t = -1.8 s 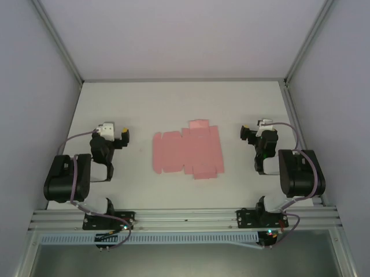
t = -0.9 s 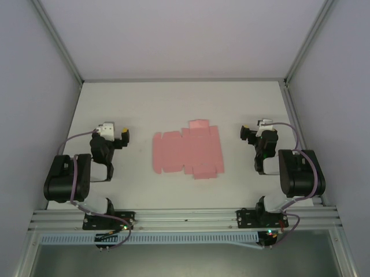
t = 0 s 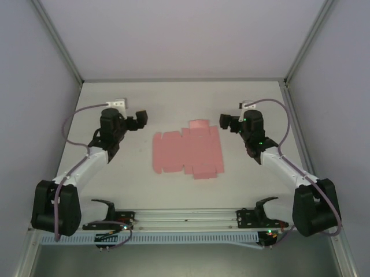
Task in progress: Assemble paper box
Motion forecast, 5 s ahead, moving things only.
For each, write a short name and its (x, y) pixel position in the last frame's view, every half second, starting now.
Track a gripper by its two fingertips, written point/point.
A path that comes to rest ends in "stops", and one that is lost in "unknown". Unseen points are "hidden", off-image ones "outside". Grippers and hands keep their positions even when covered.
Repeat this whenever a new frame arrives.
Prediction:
pink paper box: (188, 150) (188, 150) (188, 150) (190, 149) (193, 149) (188, 127) (197, 114) (198, 111) (193, 104) (190, 137) (189, 145)
robot's left gripper: (124, 112)/(144, 111) (146, 133)/(163, 130) (151, 147)/(167, 142) (162, 147)/(171, 144) (163, 141)/(163, 141) (162, 118)/(162, 118) (161, 109)/(161, 109) (156, 109)/(157, 109) (146, 104)/(154, 109) (128, 123)/(148, 123) (128, 125)/(149, 125)
robot's right gripper: (225, 116)/(246, 116) (201, 142)/(214, 143) (202, 143)/(213, 145) (202, 143)/(213, 145) (204, 145)/(216, 147) (224, 130)/(241, 131) (226, 127)/(237, 125) (225, 120)/(230, 116) (225, 117)/(225, 117) (215, 145)/(216, 145) (217, 141)/(217, 141)

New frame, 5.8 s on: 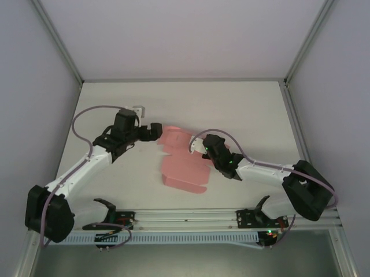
pink paper box: (188, 158) (188, 157) (186, 157) (182, 155) (181, 153) (180, 151) (181, 151) (182, 152) (183, 152) (187, 152) (189, 156)
robot's left gripper: (140, 127)/(160, 126) (152, 124)/(170, 126) (160, 126)/(179, 130) (164, 124)/(183, 125) (146, 127)/(166, 127) (127, 142)/(147, 138) (137, 141)/(155, 138) (151, 141)/(170, 141) (153, 140)/(173, 140) (139, 138)/(160, 136) (120, 139)/(140, 132)

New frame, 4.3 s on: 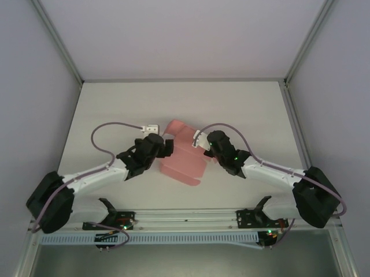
pink paper box: (186, 152) (188, 152) (190, 160) (190, 161) (193, 161) (195, 163) (194, 166) (193, 166) (191, 164) (188, 163) (179, 156)
robot's left gripper: (148, 140)/(169, 140) (122, 139)/(142, 133) (126, 136)/(144, 131) (149, 132)/(163, 133) (162, 143)/(172, 148) (167, 144)/(176, 151) (169, 145)/(179, 152) (174, 145)/(178, 148) (175, 143)/(175, 143) (174, 142)/(174, 142) (164, 138)/(164, 138)
robot's right gripper: (210, 136)/(210, 136) (202, 132)/(202, 132) (201, 139)/(201, 139) (201, 138)/(201, 137) (203, 138)/(203, 138) (203, 142)/(203, 141) (203, 145)/(203, 145) (203, 146)/(203, 146) (201, 145)/(201, 145) (199, 145)/(199, 145) (201, 146)/(206, 135)

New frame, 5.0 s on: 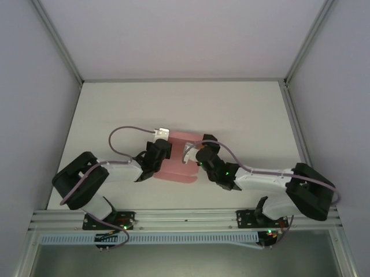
pink paper box: (179, 156) (182, 150) (179, 151) (180, 152) (180, 152) (181, 152) (180, 151) (181, 149) (184, 147) (183, 145) (182, 144)
robot's left gripper: (164, 138)/(164, 138) (163, 132)/(164, 132) (161, 133)/(161, 133) (161, 135)/(161, 135) (162, 132)/(162, 133) (164, 133)/(164, 133) (162, 135)/(162, 135) (164, 133)/(165, 133) (164, 129)/(164, 129) (160, 127)/(160, 127) (161, 128)/(161, 128)
robot's right gripper: (202, 146)/(205, 136) (210, 115)/(234, 103) (202, 131)/(221, 119) (204, 138)/(222, 126) (200, 151)/(215, 137) (212, 127)/(221, 121) (201, 132)/(202, 131) (195, 131)/(197, 130) (201, 126)/(211, 124) (213, 141)/(233, 140) (211, 135)/(230, 134)

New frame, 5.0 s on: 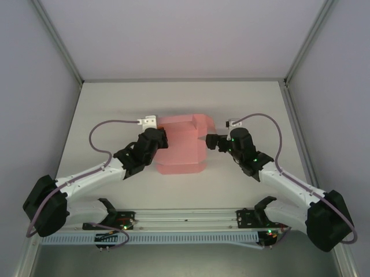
robot's right gripper: (211, 135)/(230, 134) (202, 131)/(220, 127) (194, 130)/(214, 126) (206, 131)/(226, 123) (222, 123)/(237, 119) (203, 133)/(210, 125) (195, 136)/(201, 128) (189, 135)/(196, 127) (187, 137)/(193, 129) (191, 120)/(192, 119) (189, 114)/(190, 114)

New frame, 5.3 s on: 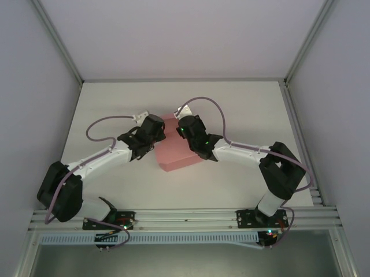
pink paper box: (178, 142) (178, 144) (177, 146) (173, 149) (167, 153) (168, 157) (175, 160) (173, 155) (172, 150) (176, 144) (188, 138)
robot's left gripper: (154, 130)/(155, 129) (157, 128)/(158, 128) (159, 126)/(159, 126) (170, 134)/(170, 134) (178, 143)/(178, 144) (188, 152)/(186, 154) (203, 131)/(196, 152) (127, 106)/(150, 110) (125, 124)/(146, 122) (125, 125)/(146, 122) (131, 123)/(151, 121)
robot's right gripper: (190, 116)/(191, 115) (190, 117)/(200, 112) (190, 127)/(209, 114) (225, 125)/(247, 124) (230, 133)/(252, 133) (235, 142)/(257, 144) (236, 142)/(257, 144) (201, 150)/(218, 144) (185, 154)/(192, 150) (198, 148)/(198, 148) (207, 146)/(208, 146)

